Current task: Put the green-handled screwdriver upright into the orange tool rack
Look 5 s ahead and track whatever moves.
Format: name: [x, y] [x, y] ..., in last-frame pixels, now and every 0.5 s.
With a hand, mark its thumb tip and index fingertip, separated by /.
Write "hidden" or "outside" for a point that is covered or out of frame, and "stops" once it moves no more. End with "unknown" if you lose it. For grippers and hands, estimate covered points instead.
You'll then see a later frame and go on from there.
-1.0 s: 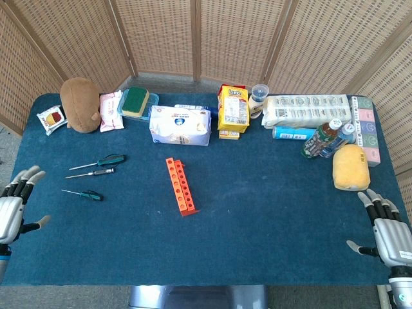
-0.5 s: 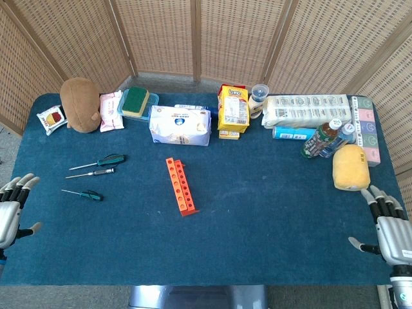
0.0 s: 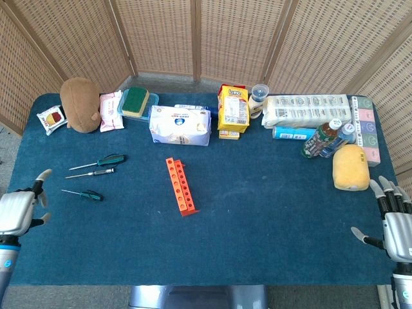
small green-handled screwdriver: [86, 194] [86, 194] [86, 194] [86, 194] [86, 195] [85, 195] [87, 192] [85, 190] [95, 195] [117, 199] [141, 200]
left robot hand: [50, 214]/[51, 170] [77, 209]/[85, 187] [88, 205]/[95, 190] [92, 203]/[99, 189] [95, 202]/[101, 191] [95, 202]/[102, 193] [95, 201]/[102, 192] [90, 196]/[98, 188] [97, 200]/[105, 191] [117, 203]/[125, 195] [139, 204]/[147, 196]

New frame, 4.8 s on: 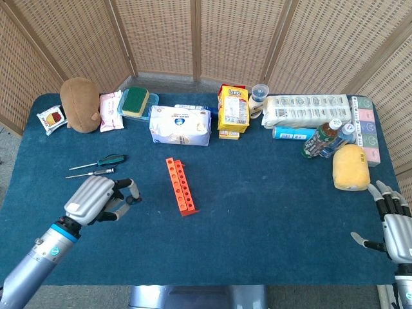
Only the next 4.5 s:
small green-handled screwdriver: [131, 200] [156, 200] [167, 204] [173, 204] [172, 202] [173, 201] [174, 201] [177, 202] [182, 204] [185, 204]
left robot hand: [129, 204]/[138, 196] [153, 204]/[162, 196] [165, 208]/[173, 201] [171, 210]/[179, 202] [170, 207]/[179, 200] [171, 206]/[180, 199] [172, 205]/[181, 197] [173, 206]/[182, 198] [174, 205]/[186, 186] [157, 205]/[173, 166]

